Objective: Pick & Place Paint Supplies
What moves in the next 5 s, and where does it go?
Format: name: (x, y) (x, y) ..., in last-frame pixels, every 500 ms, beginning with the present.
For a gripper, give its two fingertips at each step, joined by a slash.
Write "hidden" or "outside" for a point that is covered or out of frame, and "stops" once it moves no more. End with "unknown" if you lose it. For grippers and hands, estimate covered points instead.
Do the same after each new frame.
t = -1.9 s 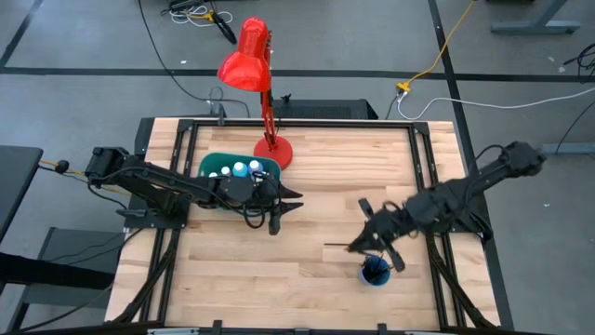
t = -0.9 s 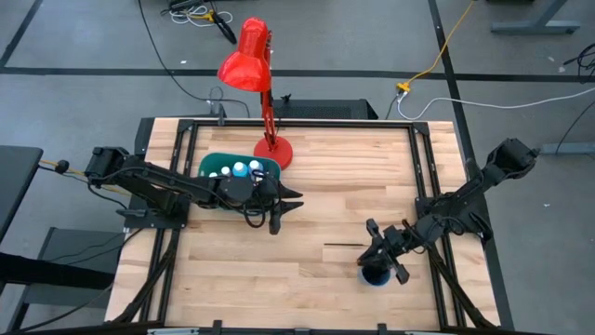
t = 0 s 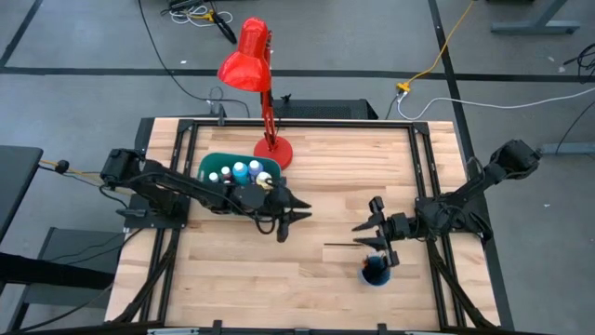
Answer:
thin black paintbrush: (348, 245) (348, 245) (348, 245) (348, 245) (348, 245) (348, 245) (348, 243) (348, 242) (348, 228) stops
robot's left gripper: (311, 205)/(311, 212) (316, 217)/(316, 224) (323, 230)/(322, 238) (351, 249)/(351, 256) (345, 242)/(346, 249) (341, 240)/(342, 246) (340, 244)/(340, 244) (341, 241)/(341, 241) (340, 233)/(341, 233) (340, 228)/(340, 229) (340, 227)/(340, 228)
robot's right gripper: (353, 241)/(351, 231) (354, 225)/(353, 216) (353, 216)/(353, 207) (353, 218)/(353, 210) (355, 225)/(353, 217) (355, 225)/(353, 217) (352, 215)/(352, 206) (359, 215)/(359, 208) (357, 228)/(356, 222) (353, 225)/(353, 218) (347, 226)/(347, 219)

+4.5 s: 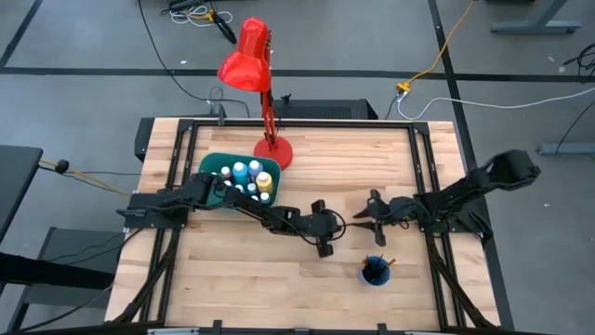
robot's left gripper: (340, 228)/(340, 229) (340, 227)/(340, 228) (334, 209)/(334, 209) (332, 209)/(332, 209) (330, 213)/(330, 214) (327, 216)/(327, 217) (326, 221)/(326, 222) (326, 217)/(326, 218) (330, 216)/(331, 217) stops
robot's right gripper: (353, 225)/(353, 218) (347, 226)/(347, 219) (342, 228)/(342, 222) (340, 227)/(340, 226) (341, 230)/(341, 229) (343, 230)/(343, 229) (364, 231)/(363, 230) (387, 254)/(387, 253) (386, 270)/(385, 268) (381, 276)/(376, 267) (384, 272)/(380, 263)

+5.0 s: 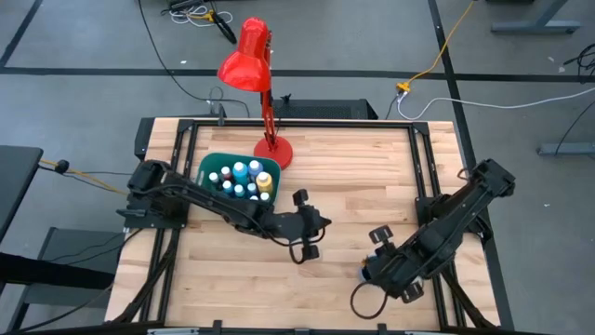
robot's left gripper: (330, 221)/(330, 222) (317, 205)/(318, 206) (272, 178)/(272, 179) (238, 164)/(238, 165) (231, 169)/(231, 170) (219, 166)/(219, 167) (216, 175)/(216, 176) (217, 188)/(217, 189) (223, 190)/(223, 191) (228, 198)/(228, 199) (228, 187)/(228, 188)
robot's right gripper: (384, 272)/(380, 263) (387, 243)/(383, 233) (391, 220)/(389, 210) (392, 211)/(390, 201) (402, 191)/(402, 180) (406, 181)/(406, 171) (399, 186)/(400, 177) (396, 191)/(396, 182) (393, 211)/(391, 201) (384, 214)/(382, 204) (379, 215)/(377, 206)

